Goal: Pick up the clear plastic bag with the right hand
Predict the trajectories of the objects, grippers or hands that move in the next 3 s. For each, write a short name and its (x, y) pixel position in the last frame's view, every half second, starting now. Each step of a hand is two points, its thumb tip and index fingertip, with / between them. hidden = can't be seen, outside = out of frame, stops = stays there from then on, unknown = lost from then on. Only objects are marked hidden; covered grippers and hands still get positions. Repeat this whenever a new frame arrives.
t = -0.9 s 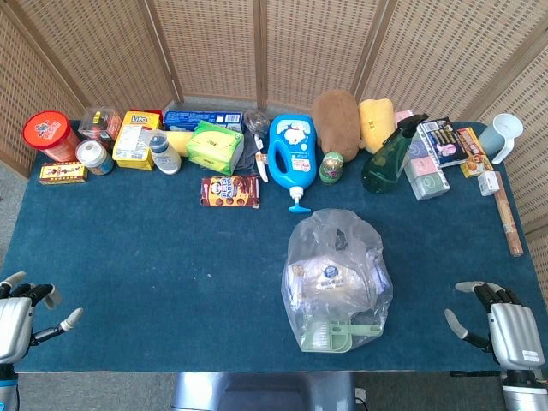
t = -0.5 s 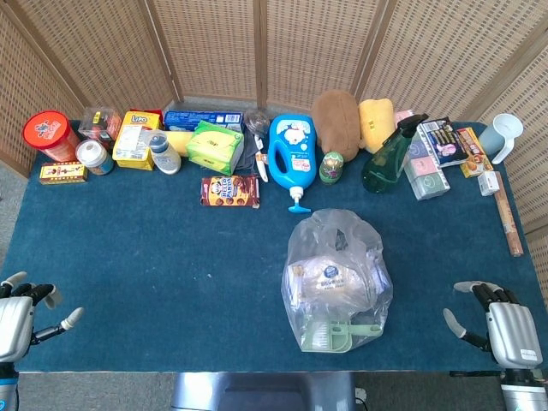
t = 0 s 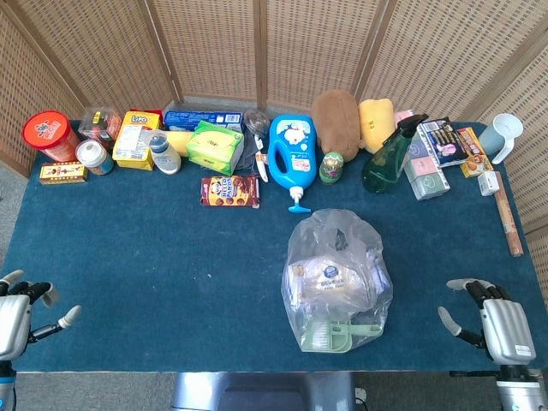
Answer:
clear plastic bag with household items: (337, 282) (337, 282) (337, 282) (335, 282) (335, 281) (334, 281) (341, 267)
right hand: (440, 308)/(447, 284) (410, 304)/(412, 280) (378, 307)/(376, 282) (350, 312)/(346, 279) (340, 282)/(315, 279) (366, 244)/(321, 254) (394, 207)/(373, 204)

